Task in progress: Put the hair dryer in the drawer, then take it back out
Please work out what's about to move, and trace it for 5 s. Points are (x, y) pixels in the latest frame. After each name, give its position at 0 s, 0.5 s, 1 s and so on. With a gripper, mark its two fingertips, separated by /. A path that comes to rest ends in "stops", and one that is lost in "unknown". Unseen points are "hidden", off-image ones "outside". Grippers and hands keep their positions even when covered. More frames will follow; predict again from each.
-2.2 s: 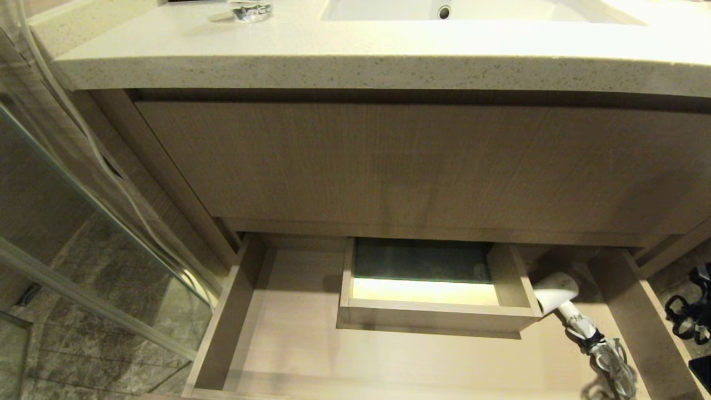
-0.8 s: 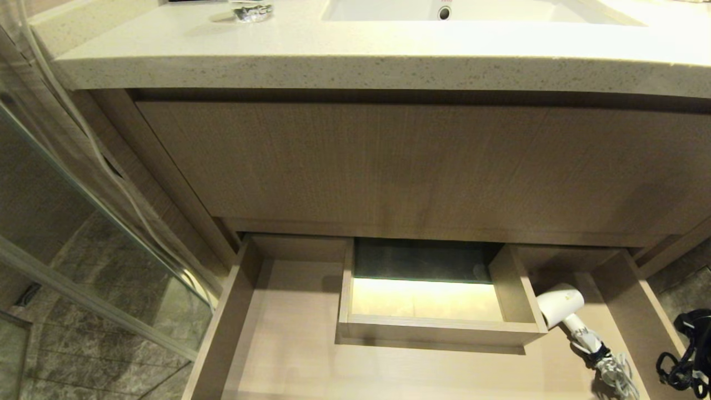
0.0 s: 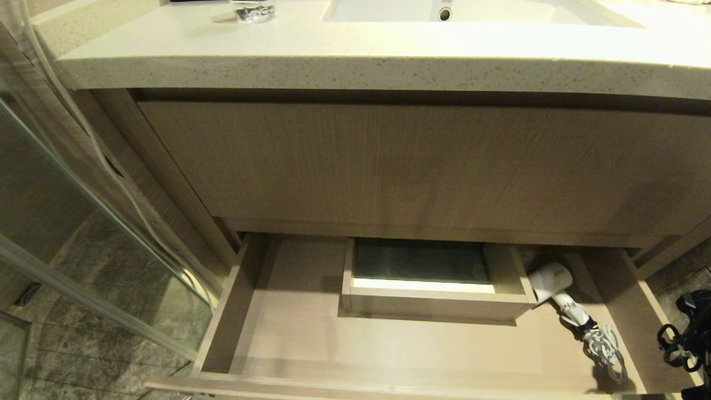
wooden drawer with green label: (440, 312) (441, 288) (442, 263) stops
robot's right gripper: outside (686, 355)/(688, 355) (664, 263)/(666, 263) (704, 283)/(706, 282) (640, 299)/(641, 297) (530, 291)/(534, 266) (468, 275)/(474, 228) (485, 296)/(482, 245) (496, 302)/(490, 249) (490, 289)/(484, 236) (479, 286)/(477, 236)

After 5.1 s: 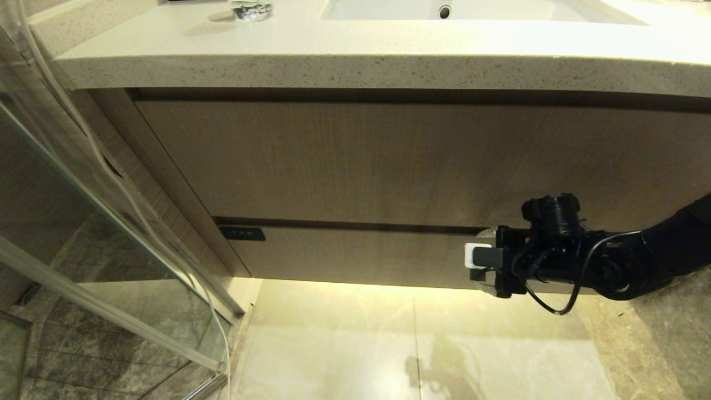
wooden drawer with green label: (442, 260) (442, 260) (442, 260) (442, 260) (442, 260) (442, 260) (442, 260) (442, 260) (442, 262) (442, 268) (442, 276)
robot's right gripper: (476, 283)/(476, 233) (469, 282)/(471, 234) (467, 274)/(471, 227) (467, 281)/(470, 233) (466, 284)/(469, 236) (476, 291)/(479, 241) (470, 282)/(476, 233) (460, 277)/(466, 230) (453, 273)/(460, 227) (458, 293)/(462, 247) (471, 319)/(470, 270)

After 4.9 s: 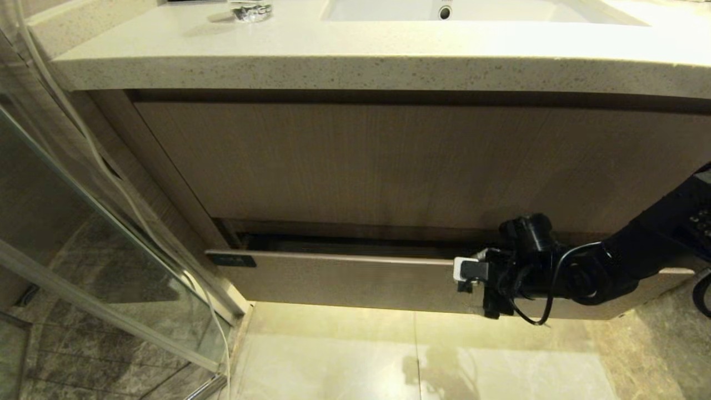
white hair dryer with bundled cord: hidden (555, 267) (556, 268) (559, 275) (564, 288) (573, 311) (580, 327) stops
wooden drawer with green label: (442, 273) (441, 293) (441, 294) (441, 298) (440, 304) (440, 317) (441, 330) stops
robot's right gripper: (469, 317)/(470, 268) (497, 329)/(493, 273) (623, 362)/(616, 273) outside outside (670, 287)/(707, 238) (678, 278)/(682, 274) (679, 333)/(680, 332) (627, 329)/(628, 328) (597, 331)/(612, 311) (583, 337)/(605, 312)

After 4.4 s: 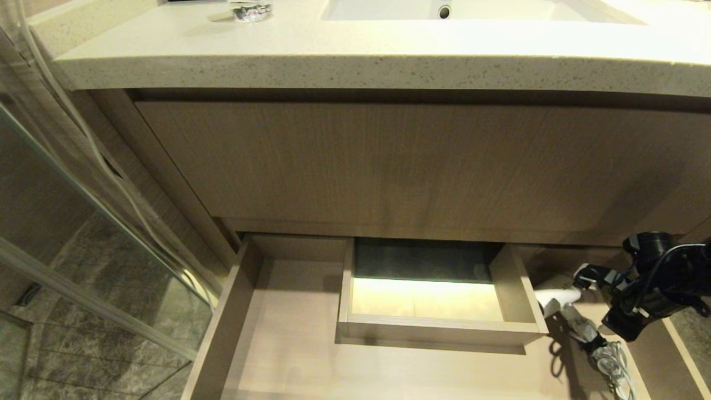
white hair dryer with bundled cord: (582, 332) (582, 332) (582, 332) (582, 332) (582, 332) (582, 332) (586, 332) (606, 330) (640, 323) (685, 293) hidden
robot's right gripper: (600, 330)/(613, 313) (586, 337)/(607, 311) (567, 332)/(591, 306) (559, 331)/(584, 305) (556, 335)/(581, 308) (557, 337)/(577, 314) (564, 328)/(574, 317) (580, 329)/(591, 317) (617, 331)/(629, 317) (705, 320)/outside outside

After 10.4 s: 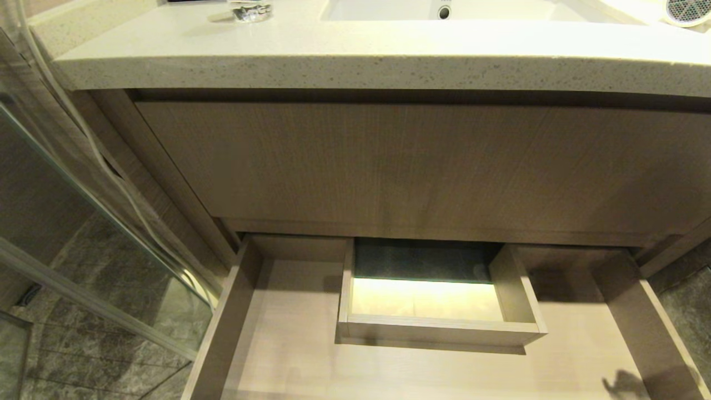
wooden drawer with green label: (441, 336) (441, 336) (441, 336) (441, 336) (441, 336) (441, 329) (440, 311) (441, 289) (442, 271) (442, 264) (442, 261)
robot's right gripper: outside outside outside outside outside outside outside (690, 328)/(692, 327) (710, 260)/outside outside outside

